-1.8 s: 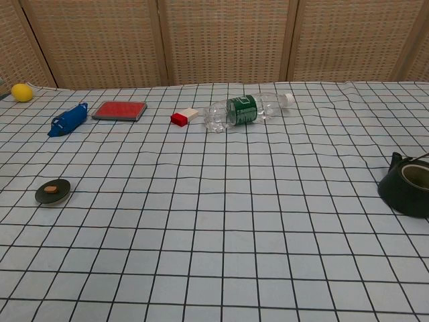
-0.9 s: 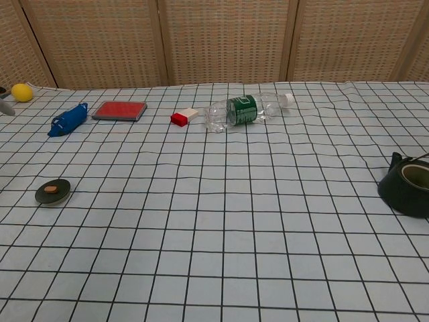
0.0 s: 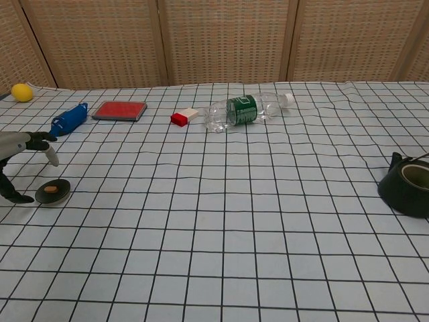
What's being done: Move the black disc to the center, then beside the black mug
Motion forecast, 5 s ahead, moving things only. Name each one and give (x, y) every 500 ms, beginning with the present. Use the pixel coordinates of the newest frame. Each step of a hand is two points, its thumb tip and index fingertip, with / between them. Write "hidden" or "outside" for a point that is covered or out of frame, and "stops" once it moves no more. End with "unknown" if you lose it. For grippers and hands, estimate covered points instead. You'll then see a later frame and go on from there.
black round teapot lid with wooden knob: (53, 192) (53, 193) (58, 187) (95, 166) (184, 152) (249, 164) (261, 173) (265, 177) stops
left robot hand: (34, 200)/(57, 165) (44, 206)/(64, 176) (53, 203)/(72, 174) (90, 181)/(108, 154) (178, 164)/(196, 141) (242, 176)/(259, 155) (245, 178)/(272, 133) (151, 158)/(181, 95) (35, 148)/(57, 69) (0, 153)/(22, 67) (0, 151)/(22, 65)
right robot hand: outside outside outside outside outside outside outside outside (428, 114)/(410, 41) (355, 135)/(335, 80) (292, 162)/(274, 127)

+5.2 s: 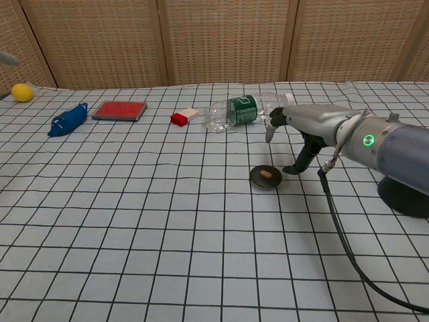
black round teapot lid with wooden knob: (265, 177) (265, 177) (265, 177) (265, 181) (271, 168) (357, 138) (409, 140) (416, 157) (416, 162) (419, 165) (420, 172)
left robot hand: (0, 149)/(19, 63) (0, 149)/(21, 63) (0, 148)/(20, 62) (0, 148)/(22, 62) (0, 149)/(23, 64) (1, 147)/(29, 66) (6, 154)/(37, 73) (7, 157)/(38, 75) stops
right robot hand: (283, 170)/(267, 142) (282, 184)/(264, 156) (280, 193)/(261, 161) (277, 195)/(261, 168) (280, 183)/(269, 156) (363, 154)/(353, 125) (419, 157)/(406, 126) (428, 174)/(412, 142) (428, 179)/(414, 147) (428, 181)/(411, 146) (428, 182)/(410, 141)

